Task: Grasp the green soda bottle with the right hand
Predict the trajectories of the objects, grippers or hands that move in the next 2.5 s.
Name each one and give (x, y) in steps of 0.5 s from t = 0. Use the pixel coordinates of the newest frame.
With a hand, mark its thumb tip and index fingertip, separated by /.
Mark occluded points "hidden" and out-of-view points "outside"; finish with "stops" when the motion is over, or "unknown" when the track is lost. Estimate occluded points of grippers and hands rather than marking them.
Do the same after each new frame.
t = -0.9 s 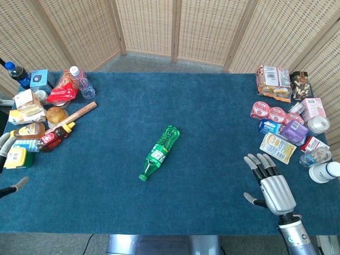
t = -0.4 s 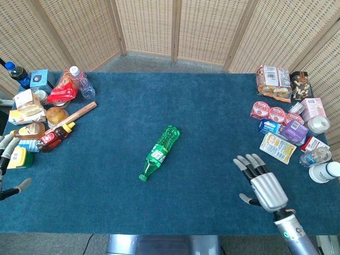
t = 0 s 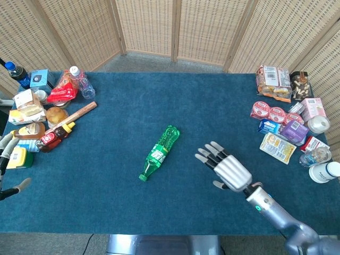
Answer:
green soda bottle: (160, 152) (160, 152) (160, 152) (167, 156) (173, 154) (175, 150)
right robot hand: (214, 182)/(195, 155) (188, 168)/(165, 145) (176, 165)/(150, 145) (173, 167)/(152, 153) (174, 165)/(158, 153) (175, 161)/(158, 149)

